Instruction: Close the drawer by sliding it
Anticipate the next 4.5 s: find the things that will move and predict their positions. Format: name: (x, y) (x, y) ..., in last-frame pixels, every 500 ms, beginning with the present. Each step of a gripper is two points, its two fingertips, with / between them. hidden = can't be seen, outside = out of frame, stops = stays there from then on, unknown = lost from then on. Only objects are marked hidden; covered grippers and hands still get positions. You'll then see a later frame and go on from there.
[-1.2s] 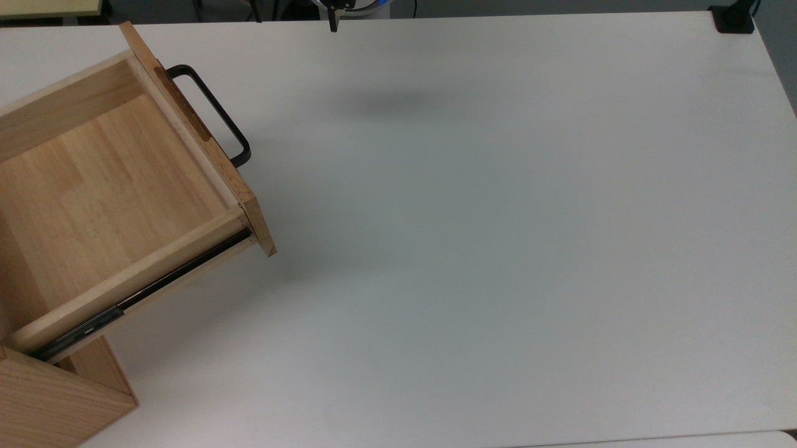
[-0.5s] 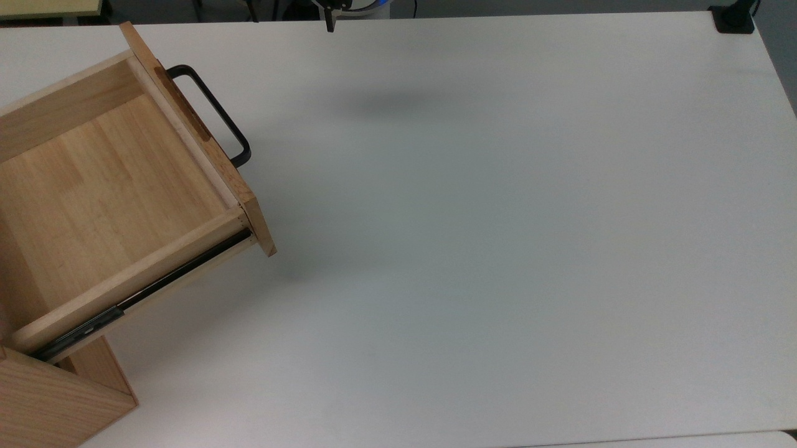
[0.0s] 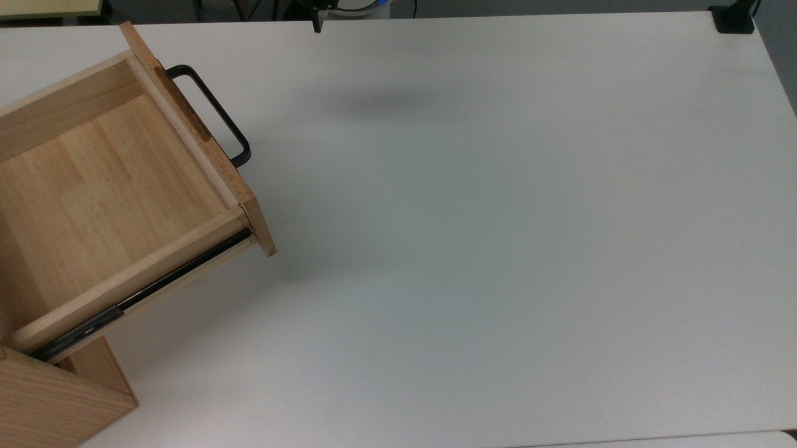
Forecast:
wooden drawer with black handle: (120, 199) (120, 199) (120, 199) (100, 209) (60, 232) (33, 261) (19, 282) (14, 289) stops
gripper: (249, 17)/(316, 28) (261, 27)/(303, 39) (285, 78)/(285, 78) (229, 126)/(230, 127) (149, 178)/(150, 179) (74, 206)/(74, 206) (32, 224)/(32, 224) (8, 223)/(10, 227) (63, 180)/(92, 213) (239, 78)/(306, 95)

